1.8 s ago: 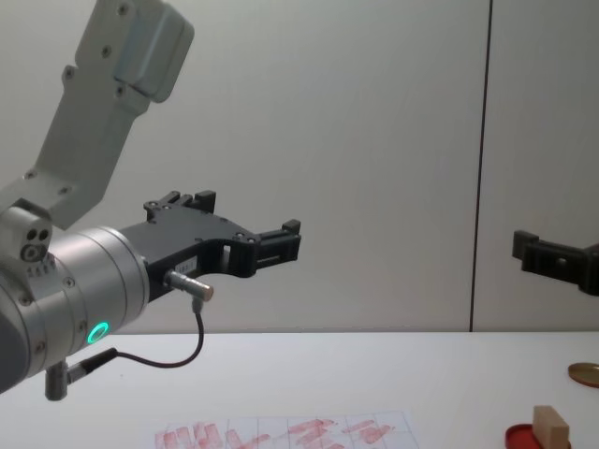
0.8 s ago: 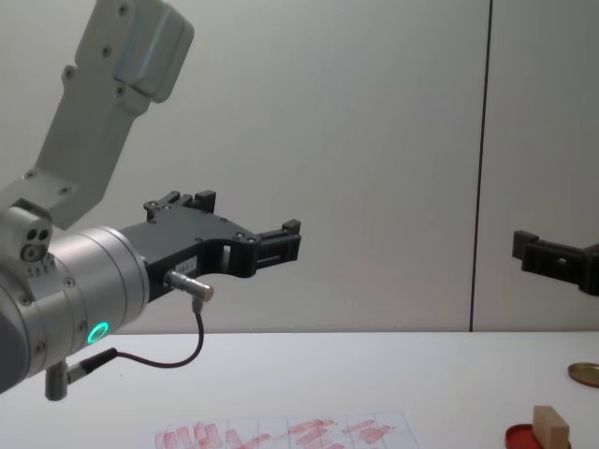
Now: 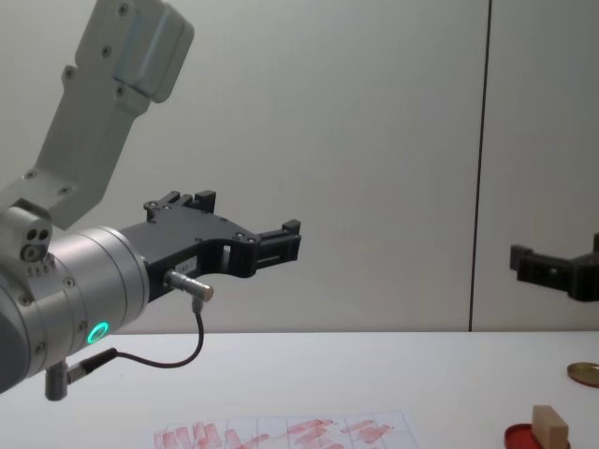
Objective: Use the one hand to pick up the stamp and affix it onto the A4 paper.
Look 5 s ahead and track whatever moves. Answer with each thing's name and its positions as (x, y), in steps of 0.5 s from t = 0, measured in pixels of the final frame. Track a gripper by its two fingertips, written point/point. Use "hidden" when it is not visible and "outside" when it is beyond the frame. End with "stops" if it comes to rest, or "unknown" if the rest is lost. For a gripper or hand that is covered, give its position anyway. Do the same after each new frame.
wooden block stamp: (550, 429) (550, 429) (550, 429) (550, 429) (550, 429) (548, 430) (541, 427) (541, 414) (535, 409) (528, 419) (522, 429)
round red ink pad: (537, 439) (537, 439) (537, 439) (537, 439) (537, 439) (536, 439) (531, 440) (533, 440) (533, 440) (529, 441) (526, 442)
robot's right gripper: (511, 260)/(591, 246) (515, 300)/(591, 292) (522, 334)/(597, 330) (522, 376)/(597, 374) (517, 409)/(588, 406) (518, 424)/(559, 421) (531, 429)/(548, 428) (530, 407)/(547, 406) (523, 407)/(540, 406) (511, 427)/(528, 425) (508, 436)/(525, 434)

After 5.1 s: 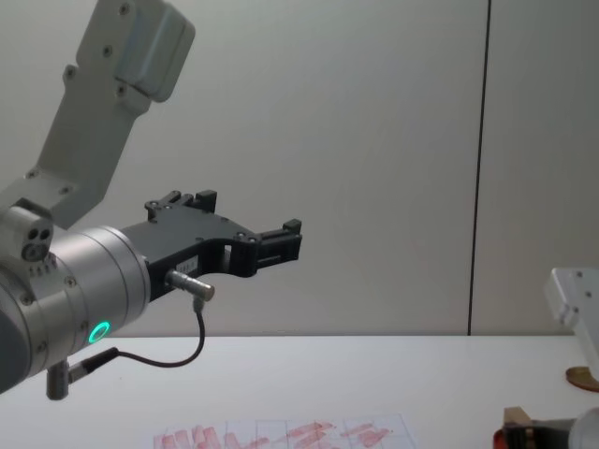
wooden block stamp: (520, 431) (521, 430) (514, 420) (475, 377) (436, 334) (387, 380) (371, 433) (364, 447) (362, 447) (363, 447) (370, 408)
robot's right gripper: (509, 439)/(525, 437) outside (510, 432)/(527, 430) (489, 328)/(506, 327) (435, 318)/(451, 316) (371, 385)/(387, 382) (361, 445)/(377, 440) outside outside outside (345, 407)/(361, 402)

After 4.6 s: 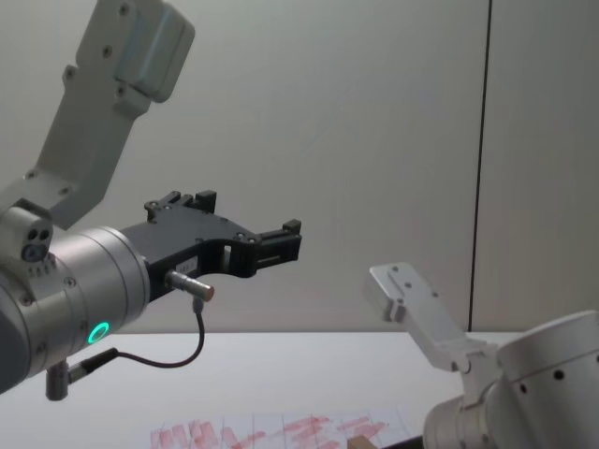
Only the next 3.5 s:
wooden block stamp: (363, 447) (372, 394) (382, 340) (446, 348) (507, 376) (525, 397) (524, 410) (523, 422)
robot's right gripper: outside (343, 380)/(359, 376) (363, 336)/(379, 333) (437, 350)/(453, 348) (500, 380)/(516, 377) (515, 403)/(532, 400) (505, 418)/(526, 415) (484, 416)/(537, 408)

